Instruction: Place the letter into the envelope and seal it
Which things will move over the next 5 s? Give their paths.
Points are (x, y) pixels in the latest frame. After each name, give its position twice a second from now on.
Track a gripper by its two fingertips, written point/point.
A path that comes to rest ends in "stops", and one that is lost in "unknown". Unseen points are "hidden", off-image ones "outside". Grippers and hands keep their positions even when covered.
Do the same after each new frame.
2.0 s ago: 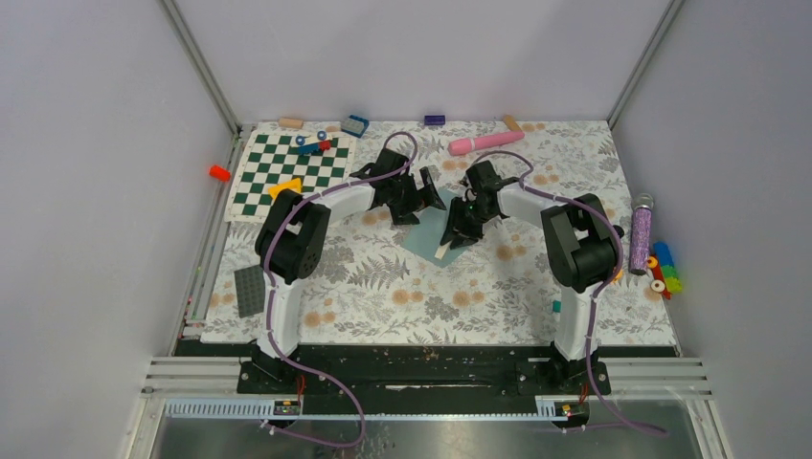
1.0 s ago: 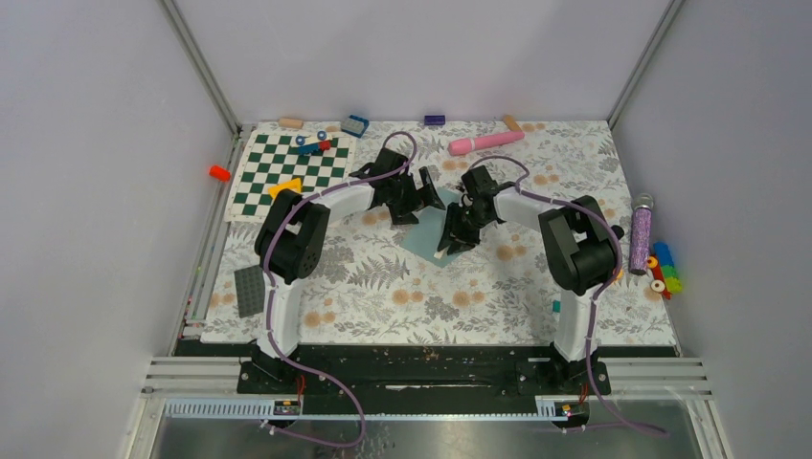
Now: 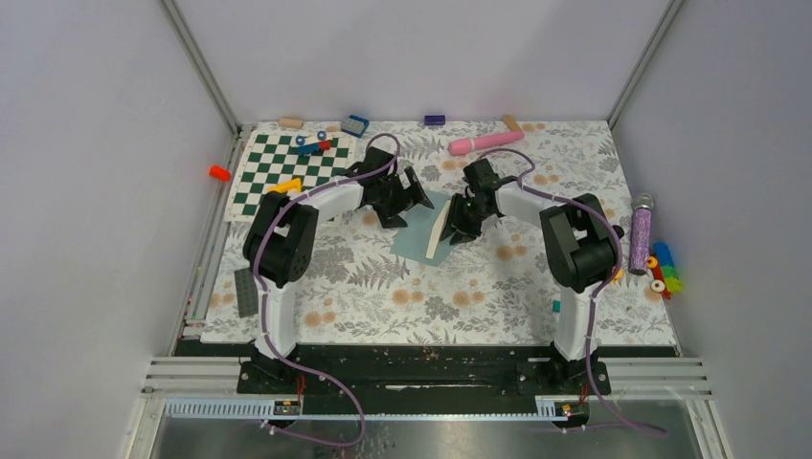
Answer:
robot's left gripper: (406, 224)/(432, 206) (398, 213)/(424, 199) (387, 225)/(417, 217) (392, 236)/(421, 229) (396, 243)/(425, 234) (399, 246)/(428, 236) (398, 242)/(427, 233) (389, 233)/(419, 227) (399, 234)/(430, 229) stops
robot's right gripper: (442, 239)/(451, 242) (444, 229)/(454, 232) (439, 234)/(448, 238) (433, 237)/(443, 241) (431, 243)/(441, 247) (428, 244)/(437, 248) (426, 244)/(436, 248) (427, 244)/(436, 248) (428, 245)/(437, 249) (427, 244)/(436, 249) (447, 217)/(457, 221)

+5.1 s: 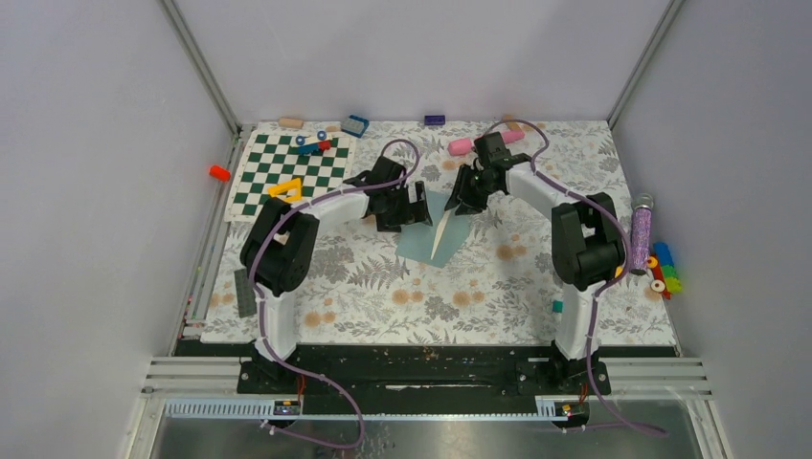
robot's left gripper: (401, 229)/(430, 222) (407, 200)/(435, 192) (410, 202)/(438, 194) (412, 203)/(439, 194) (412, 203)/(440, 194) (411, 204)/(438, 195) (402, 201)/(429, 192) (351, 161)/(372, 186) (343, 181)/(350, 210) (356, 198)/(357, 212) (364, 205)/(364, 209)
robot's right gripper: (447, 209)/(456, 213) (447, 213)/(457, 217) (445, 208)/(455, 212) (441, 205)/(451, 209) (439, 206)/(449, 210) (462, 186)/(472, 190) (474, 211)/(485, 213) (471, 195)/(497, 189) (475, 197)/(502, 188) (479, 194)/(506, 186) (479, 188)/(503, 181)

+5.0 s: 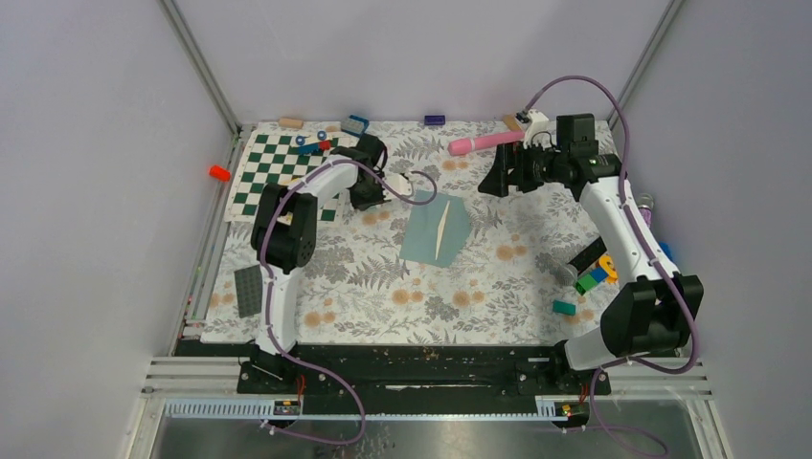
robot's left gripper: (364, 205)/(364, 208) (395, 189)/(396, 193) (412, 215)/(414, 219) (417, 228)/(418, 231) (417, 229)/(418, 233) (417, 229)/(418, 233) (414, 220)/(424, 243) (400, 210)/(411, 227) (412, 224)/(418, 238) (414, 230)/(415, 232) (397, 240)/(399, 243)
robot's right gripper: (480, 188)/(504, 181) (461, 196)/(473, 199) (434, 210)/(444, 215) (428, 209)/(434, 214) (427, 219)/(432, 224) (427, 224)/(429, 227) (427, 224)/(429, 226) (431, 220)/(433, 222) (431, 217)/(433, 219) (432, 213)/(433, 216) (445, 204)/(446, 206)

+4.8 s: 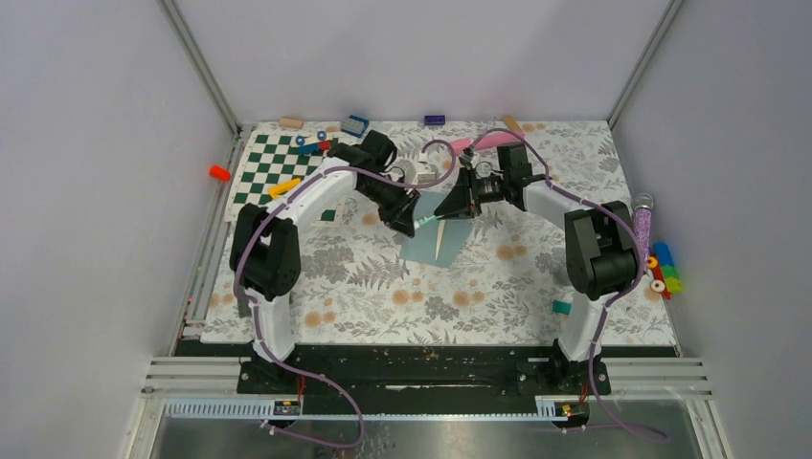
green and white glue stick: (425, 221) (433, 217) (439, 214) (439, 214) (440, 214) (445, 211) (448, 217) (445, 232) stops
robot's left gripper: (412, 232)/(413, 235) (385, 244)/(386, 246) (355, 230)/(358, 234) (350, 230)/(355, 237) (347, 228)/(356, 240) (365, 191)/(388, 215) (416, 201)/(425, 228) (439, 220)/(444, 238) (443, 227)/(446, 241) (445, 238)/(447, 244) (446, 240)/(446, 242)
robot's right gripper: (436, 212)/(437, 215) (448, 202)/(449, 204) (449, 208)/(451, 211) (449, 209)/(451, 211) (449, 209)/(451, 211) (453, 204)/(455, 206) (461, 213)/(463, 212) (450, 230)/(450, 229) stops

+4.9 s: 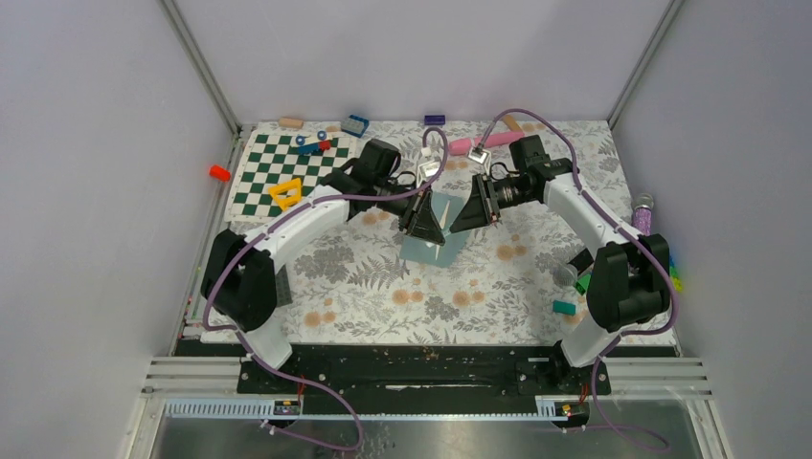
green and white glue stick: (445, 233) (446, 242) (447, 248) (448, 250) (448, 249) (449, 248) (453, 246) (458, 249) (461, 272) stops
robot's left gripper: (445, 239)/(446, 241) (448, 250)/(448, 252) (449, 253)/(448, 254) (450, 255)/(449, 256) (450, 255)/(450, 256) (448, 249)/(449, 252) (442, 236)/(446, 240) (457, 253)/(459, 257) (461, 279)/(462, 281) stops
robot's right gripper: (450, 229)/(451, 228) (463, 241)/(463, 228) (463, 242)/(463, 231) (461, 245)/(461, 237) (461, 247)/(461, 243) (458, 241)/(459, 239) (450, 223)/(452, 224) (471, 228)/(472, 222) (481, 262)/(475, 241) (477, 271)/(471, 256) (475, 271)/(472, 264)

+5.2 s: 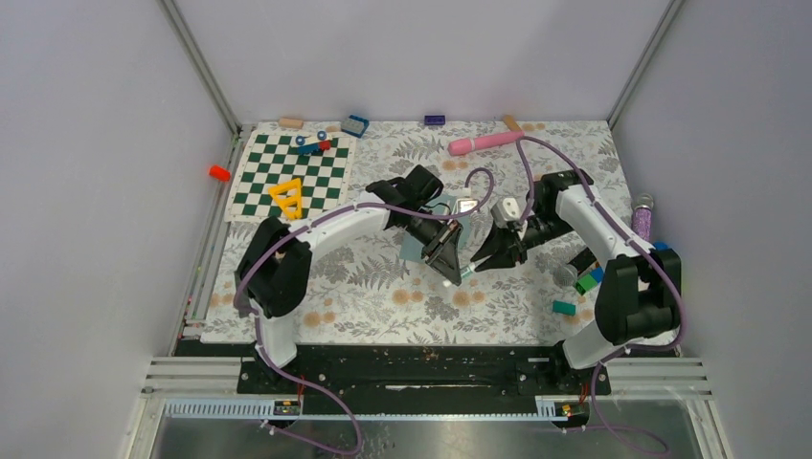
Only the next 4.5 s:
robot's left gripper: (461, 279)/(461, 281) (454, 261)/(456, 265) (454, 239)/(457, 245) (460, 267)/(461, 272) (457, 279)/(458, 281) (459, 282)/(459, 284) stops
robot's right gripper: (474, 270)/(471, 263) (467, 250)/(465, 246) (461, 245)/(460, 243) (472, 242)/(469, 233) (483, 277)/(478, 262) (481, 285)/(475, 268) (479, 284)/(473, 271) stops

